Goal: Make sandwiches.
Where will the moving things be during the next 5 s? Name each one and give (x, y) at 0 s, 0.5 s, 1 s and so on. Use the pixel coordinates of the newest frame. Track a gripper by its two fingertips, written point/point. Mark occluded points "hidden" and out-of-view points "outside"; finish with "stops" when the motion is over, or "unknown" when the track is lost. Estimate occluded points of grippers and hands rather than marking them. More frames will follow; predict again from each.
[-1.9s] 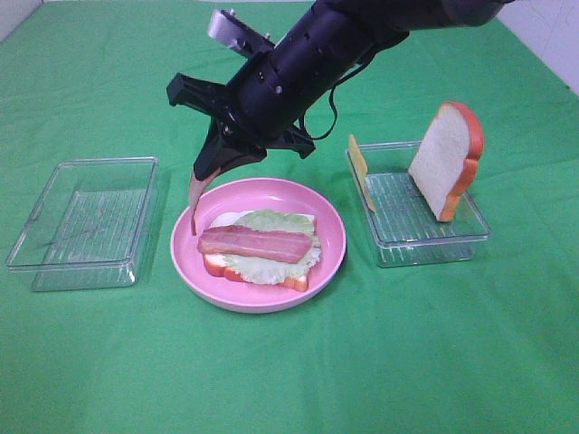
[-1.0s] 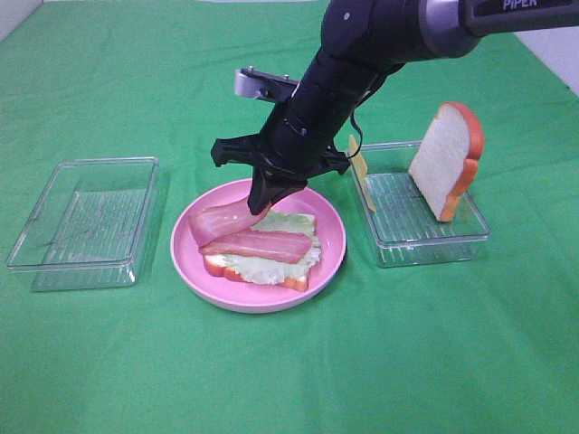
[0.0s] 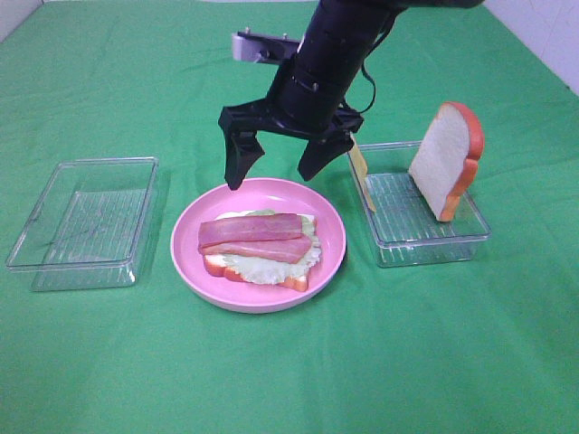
yellow cheese slice: (361, 172) (361, 172) (361, 172) (361, 172) (361, 172) (361, 172) (362, 173) (365, 174) (359, 128) (237, 146) (213, 190)
black robot gripper: (233, 189)/(305, 179) (283, 137)/(362, 133) (304, 133)/(381, 133) (310, 147)/(383, 152) (311, 159)/(378, 166) (325, 161)/(374, 165) (349, 165)/(369, 166) (359, 168)/(364, 168) (354, 113)/(358, 114) (231, 131)/(235, 136) (208, 177)/(212, 183)

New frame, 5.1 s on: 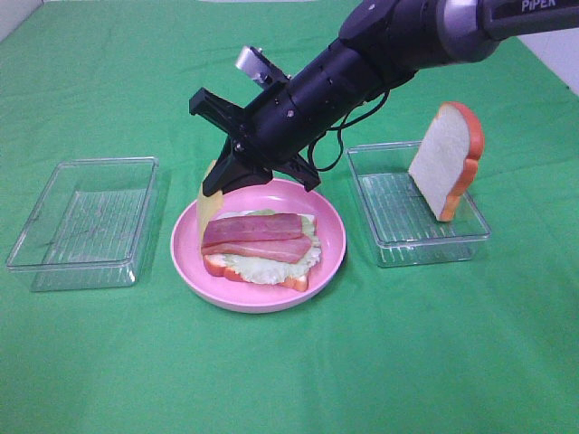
yellow cheese slice: (209, 202) (225, 215) (241, 234) stops
black robot gripper: (204, 190)/(207, 196) (228, 204)/(234, 210) (242, 218)/(273, 218) (242, 191)/(317, 189) (309, 90)/(392, 90) (404, 60)/(487, 66) (422, 80)/(503, 87) (416, 102)/(494, 108) (407, 124)/(483, 131) (408, 139)/(481, 145) (420, 148)/(478, 150)

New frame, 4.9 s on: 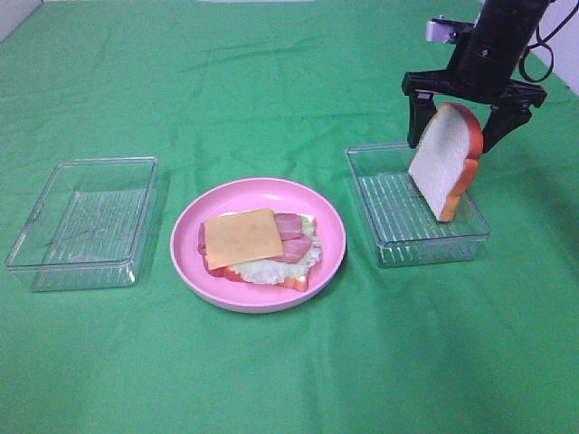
white bread slice: (447, 160) (441, 161) (443, 149) (373, 161) (303, 173) (238, 185) (239, 200) (241, 216) (248, 224) (254, 228) (254, 228)
black robot gripper: (413, 147)/(482, 153) (439, 149)/(467, 144) (443, 138)/(470, 132) (378, 148)/(402, 149) (312, 158)/(334, 166) (251, 168)/(270, 183) (250, 185)/(270, 198) (250, 200)/(272, 212) (252, 193)/(301, 222) (362, 166)/(433, 168) (485, 150)/(559, 148)

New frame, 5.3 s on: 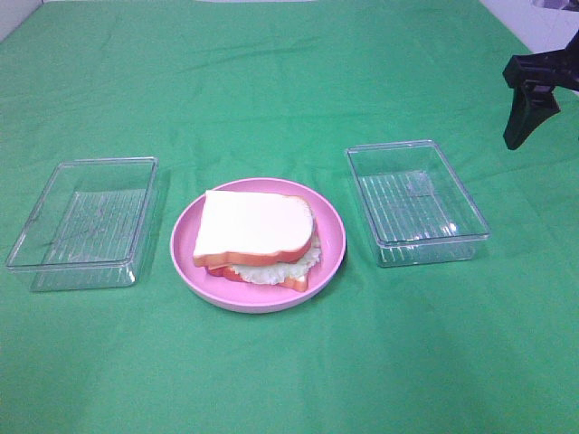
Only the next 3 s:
black robot gripper: (511, 149)/(577, 149) (561, 221)/(577, 223) outside outside outside outside outside

